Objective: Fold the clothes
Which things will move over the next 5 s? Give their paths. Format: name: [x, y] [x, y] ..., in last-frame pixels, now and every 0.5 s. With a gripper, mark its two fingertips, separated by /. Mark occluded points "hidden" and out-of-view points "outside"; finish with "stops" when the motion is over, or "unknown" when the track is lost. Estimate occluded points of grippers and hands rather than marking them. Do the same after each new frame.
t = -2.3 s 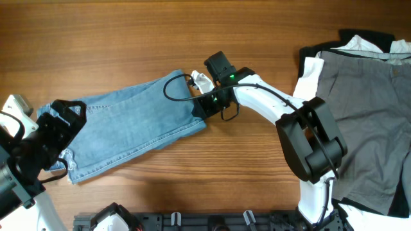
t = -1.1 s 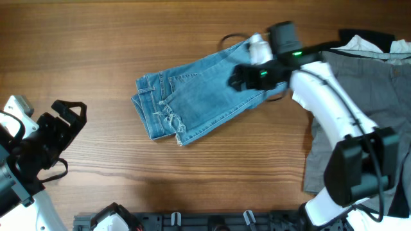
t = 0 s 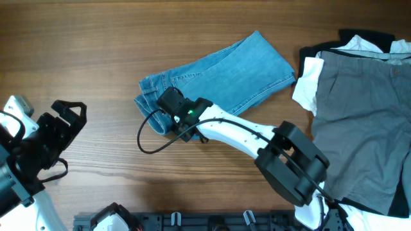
blue denim jeans: [216, 86] [216, 85] [212, 74] [207, 71] [208, 88] [209, 104] [210, 104] [211, 101] [213, 98] [214, 96] [214, 95]
robot's right gripper: [186, 121]/[186, 120] [185, 114]/[185, 113] [192, 82]/[193, 82] [188, 98]/[192, 95] [179, 125]/[196, 108] [175, 162]/[188, 145] [182, 146]/[193, 137] [190, 125]/[190, 125] [178, 129]/[195, 116] [175, 145]/[190, 132] [188, 133]/[191, 131]

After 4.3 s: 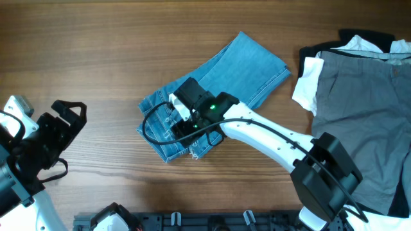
robot's right gripper: [175, 138]/[191, 125] [183, 140]/[190, 134] [188, 131]/[196, 125] [186, 136]/[192, 129] [195, 123]/[195, 123] [188, 67]/[189, 67] [165, 99]/[165, 99] [167, 100]/[183, 88] [272, 54]/[295, 54] [274, 69]/[293, 69] [270, 72]/[271, 72]

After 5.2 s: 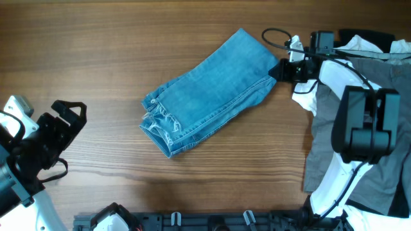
blue denim jeans: [212, 94] [268, 72] [256, 82] [250, 89] [250, 89] [242, 92] [229, 99] [227, 104] stops
robot's left gripper: [63, 133]/[84, 105] [63, 133]/[84, 105] [63, 133]/[84, 105] [63, 133]/[84, 105] [63, 133]/[84, 105] [64, 133]/[84, 105] [64, 133]/[84, 105] [64, 133]/[84, 105] [64, 133]/[84, 105] [64, 133]/[84, 105] [93, 111]/[112, 89]
robot's right gripper: [272, 71]/[272, 71] [297, 38]/[298, 38] [264, 82]/[264, 82] [226, 99]/[244, 89] [251, 70]/[259, 67] [226, 91]/[226, 91] [211, 102]/[211, 102] [239, 75]/[239, 75] [225, 124]/[225, 124] [223, 92]/[233, 89] [225, 96]/[252, 82]

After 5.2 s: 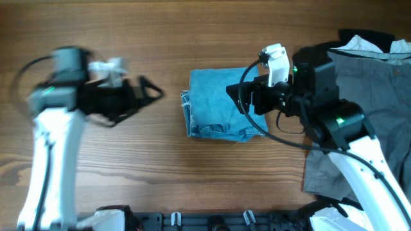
blue denim jeans: [225, 104] [226, 105] [227, 107] [214, 110] [194, 112] [194, 114] [187, 119] [180, 108] [178, 104] stops
robot's left gripper: [135, 107]/[158, 93] [201, 104]/[202, 104] [209, 117]/[209, 117] [194, 116]/[194, 116] [178, 107]/[179, 106] [187, 136]/[187, 136] [178, 145]/[178, 145] [147, 111]/[148, 110] [140, 118]/[160, 99] [133, 122]/[158, 102] [153, 141]/[169, 121]
robot's right gripper: [224, 94]/[252, 83] [239, 101]/[239, 101] [239, 113]/[240, 113] [235, 117]/[235, 117] [231, 77]/[232, 77] [228, 91]/[229, 91] [213, 97]/[213, 97] [207, 106]/[207, 106] stops

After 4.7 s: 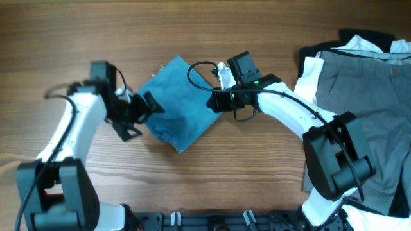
blue denim jeans: [178, 104] [182, 101] [185, 101] [159, 92] [95, 67] [92, 66] stops
robot's left gripper: [143, 131]/[164, 111] [157, 134]/[170, 115] [177, 117]/[178, 116] [160, 121]/[161, 120] [89, 79]/[90, 78] [90, 98]/[95, 73] [75, 87]/[90, 65] [90, 111]/[128, 107] [79, 115]/[119, 108] stops
robot's right gripper: [207, 105]/[207, 105] [206, 105]/[207, 104] [207, 105]/[207, 105] [209, 94]/[210, 94] [213, 97]/[214, 97] [215, 101]/[216, 101] [235, 89]/[236, 89] [262, 118]/[300, 99] [265, 112]/[300, 103] [268, 107]/[309, 94] [277, 129]/[314, 120]

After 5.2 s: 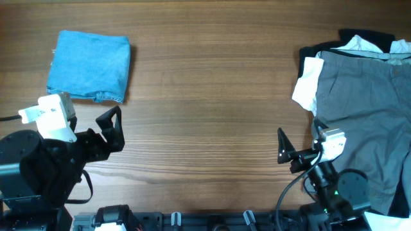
robot's left gripper: [78, 115]/[118, 108] [78, 115]/[118, 108] [78, 115]/[118, 108] [78, 115]/[118, 108] [79, 117]/[119, 110] [93, 108]/[130, 108] [104, 116]/[138, 120] [107, 117]/[140, 120] [110, 122]/[142, 123] stops
robot's right gripper: [275, 133]/[310, 125] [269, 129]/[302, 121] stops

